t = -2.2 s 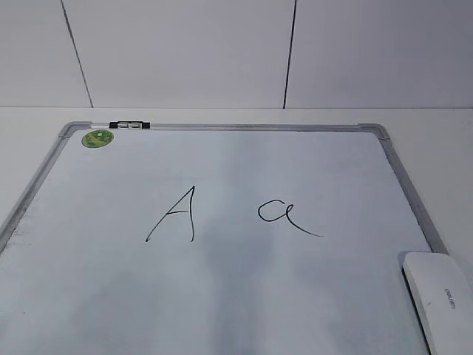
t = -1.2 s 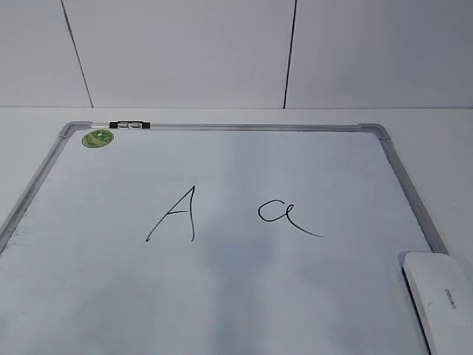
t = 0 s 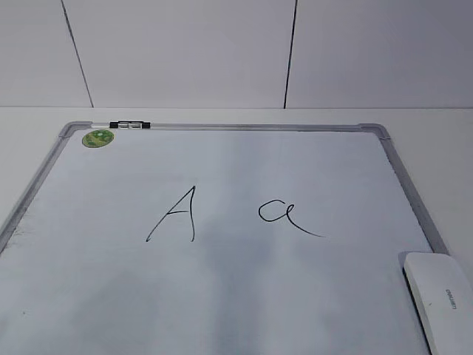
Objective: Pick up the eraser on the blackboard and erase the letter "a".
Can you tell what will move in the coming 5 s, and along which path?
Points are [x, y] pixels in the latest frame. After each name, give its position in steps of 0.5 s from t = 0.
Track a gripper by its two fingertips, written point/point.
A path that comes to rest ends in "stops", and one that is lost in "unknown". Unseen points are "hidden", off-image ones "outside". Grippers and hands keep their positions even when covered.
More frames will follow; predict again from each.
right gripper: outside outside outside outside outside outside outside outside [446, 324]/[472, 318] [435, 319]/[472, 313] [426, 313]/[472, 307]

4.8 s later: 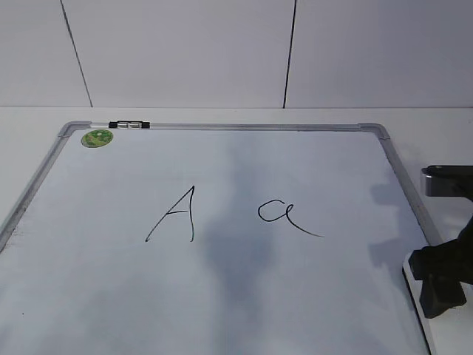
white eraser: [446, 306] [446, 306] [446, 306] [446, 306] [446, 306] [446, 306] [447, 296] [449, 283] [453, 279] [452, 265] [447, 243]
grey-framed whiteboard: [225, 246] [225, 246] [225, 246] [225, 246] [225, 246] [225, 246] [226, 241] stops
right gripper: [428, 317]/[472, 311] [422, 309]/[472, 303] [422, 306]/[472, 300] [423, 308]/[472, 302] [420, 315]/[472, 309] [419, 317]/[472, 311] [421, 306]/[472, 299] [423, 291]/[472, 285] [427, 286]/[472, 280] [427, 272]/[472, 266] [422, 250]/[472, 245]

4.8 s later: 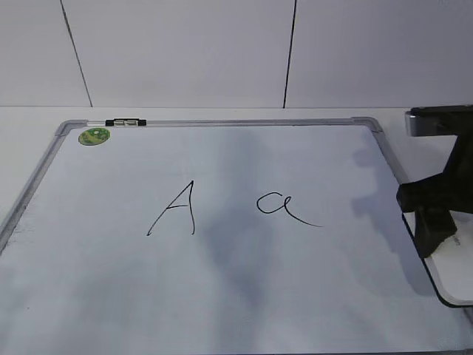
white eraser: [449, 249] [445, 237] [441, 239] [434, 241] [431, 242] [430, 242] [429, 242] [429, 242] [429, 242] [425, 240] [389, 221]
left gripper: outside outside outside [2, 205]/[0, 205] [6, 203]/[1, 202] [10, 206]/[3, 205] [14, 218]/[6, 216] [14, 222]/[7, 221] stops
right gripper: [423, 257]/[472, 251] [420, 244]/[472, 239] [414, 246]/[472, 240] [407, 249]/[472, 243] [404, 250]/[472, 244] [403, 250]/[471, 244] [402, 250]/[470, 244] [402, 250]/[470, 244] [402, 250]/[470, 244] [398, 248]/[465, 242] [364, 227]/[424, 220]

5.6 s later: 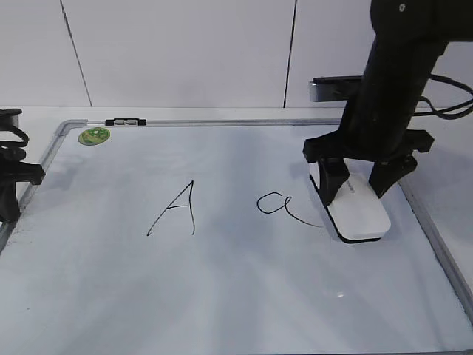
white eraser: [350, 200] [323, 210] [315, 209] [311, 208] [298, 209] [284, 213] [287, 210] [295, 205] [298, 203] [292, 206] [277, 213]
right gripper: [326, 205]/[378, 197] [301, 218]/[349, 207] [295, 218]/[341, 206] [291, 217]/[337, 206] [278, 219]/[323, 207] [264, 223]/[309, 209] [267, 220]/[311, 207] [275, 214]/[320, 203] [278, 212]/[323, 201] [272, 216]/[317, 202] [258, 225]/[302, 207]

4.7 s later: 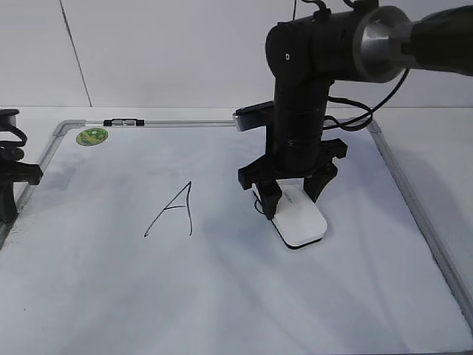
white eraser: [289, 208] [269, 218] [262, 222] [271, 181] [284, 131] [322, 65] [404, 26] [444, 66] [471, 118] [442, 156] [432, 165]
right gripper: [269, 219]/[313, 202] [250, 230]/[294, 210] [243, 234]/[287, 214] [251, 193]/[297, 173] [262, 143]/[310, 124] [295, 74]/[352, 56] [374, 28]/[440, 15] [415, 71]/[464, 60] [442, 127]/[472, 119] [414, 164]/[472, 154] [406, 171]/[465, 168]

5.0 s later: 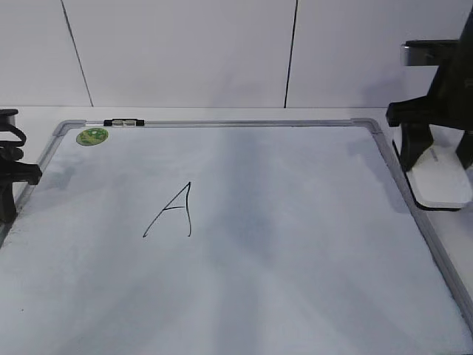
white eraser: [432, 165] [408, 181] [398, 184] [397, 186] [396, 187] [395, 190] [395, 190] [395, 190] [394, 186] [392, 175] [391, 175]
right gripper: [406, 171]/[465, 168] [385, 187]/[438, 184] [375, 189]/[426, 187] [374, 191]/[425, 189] [373, 193]/[423, 190] [372, 197]/[421, 193] [372, 197]/[421, 193] [372, 197]/[421, 193] [372, 192]/[421, 188] [369, 181]/[417, 176] [369, 181]/[417, 176]

